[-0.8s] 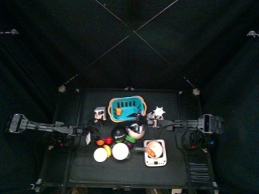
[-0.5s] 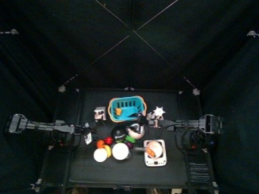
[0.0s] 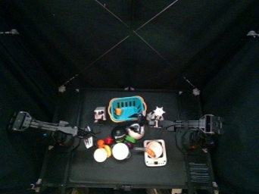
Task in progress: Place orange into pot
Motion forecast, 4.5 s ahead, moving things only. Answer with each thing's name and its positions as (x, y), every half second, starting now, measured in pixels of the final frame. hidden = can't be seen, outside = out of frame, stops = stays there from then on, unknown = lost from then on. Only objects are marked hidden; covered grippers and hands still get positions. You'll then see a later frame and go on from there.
orange: (100, 144) (100, 144) (100, 144) (100, 144) (101, 143) (103, 142) (109, 143) (114, 146) (117, 148) (118, 153)
robot's left gripper: (96, 141) (98, 144) (99, 143) (101, 143) (101, 144) (103, 143) (108, 144) (114, 148) (117, 150) (117, 150)
robot's right gripper: (130, 123) (131, 123) (130, 124) (130, 124) (130, 124) (134, 124) (136, 124) stops

